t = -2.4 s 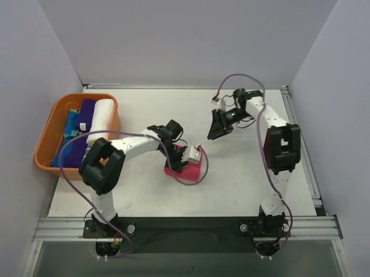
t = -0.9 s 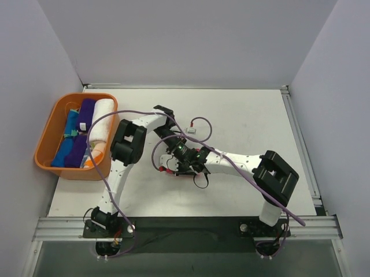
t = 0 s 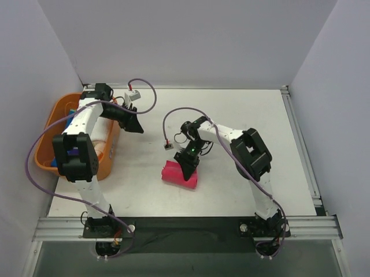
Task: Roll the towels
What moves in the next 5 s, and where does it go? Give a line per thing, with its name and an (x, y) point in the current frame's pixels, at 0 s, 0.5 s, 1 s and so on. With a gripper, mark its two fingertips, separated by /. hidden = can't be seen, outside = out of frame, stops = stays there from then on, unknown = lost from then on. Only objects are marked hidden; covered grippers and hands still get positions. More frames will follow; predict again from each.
pink towel: (179, 175) (180, 177) (181, 178) (181, 178) (183, 176) (186, 169) (186, 165) (183, 164) (181, 163) stops
robot's left gripper: (142, 128)/(145, 132) (160, 153)/(161, 165) (176, 171)/(172, 184) (179, 172)/(176, 183) (180, 174)/(180, 179) (183, 168)/(183, 172) (182, 164)/(183, 166) (179, 163)/(181, 164) (176, 162)/(178, 161) (166, 151)/(172, 160) (176, 151)/(177, 168)
robot's right gripper: (186, 180)/(186, 178) (186, 179)/(187, 179) (186, 178)/(187, 179) (186, 177)/(188, 178) (188, 172)/(192, 172) (204, 143)/(209, 145) (198, 151)/(204, 153) (192, 159)/(197, 160) (192, 158)/(192, 158) (190, 158)/(192, 159) (191, 154)/(192, 155)

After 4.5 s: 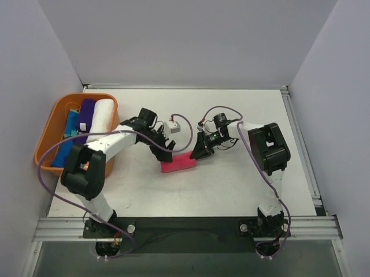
pink towel: (178, 162) (179, 160) (179, 160) (178, 156) (177, 152) (161, 139) (99, 106) (69, 102) (70, 107) (70, 112) (71, 115)
robot's left gripper: (167, 150)/(173, 161) (177, 150)/(178, 168) (182, 151)/(180, 164) (182, 148)/(181, 158) (177, 149)/(180, 156) (162, 133)/(167, 138) (85, 99)/(94, 101) (65, 106)/(73, 106) (62, 108)/(71, 108) (67, 111)/(75, 111) (71, 114)/(79, 115)
robot's right gripper: (191, 158)/(192, 159) (191, 154)/(192, 155) (190, 151)/(191, 152) (190, 143)/(192, 147) (205, 132)/(213, 142) (223, 136)/(235, 143) (225, 137)/(238, 144) (225, 137)/(237, 144) (224, 136)/(235, 144) stops

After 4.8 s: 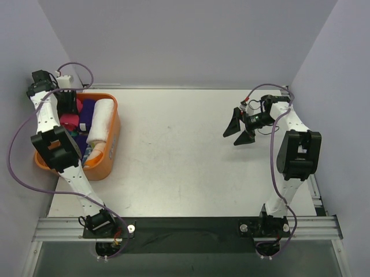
robot's left gripper: (69, 113)/(78, 113) (73, 116)/(81, 116) (73, 116)/(81, 116) (71, 114)/(81, 115) (67, 110)/(81, 111) (62, 112)/(77, 114) (63, 117)/(78, 118) (64, 119)/(78, 120) (64, 122)/(78, 123) (62, 120)/(78, 121) (59, 105)/(78, 108)

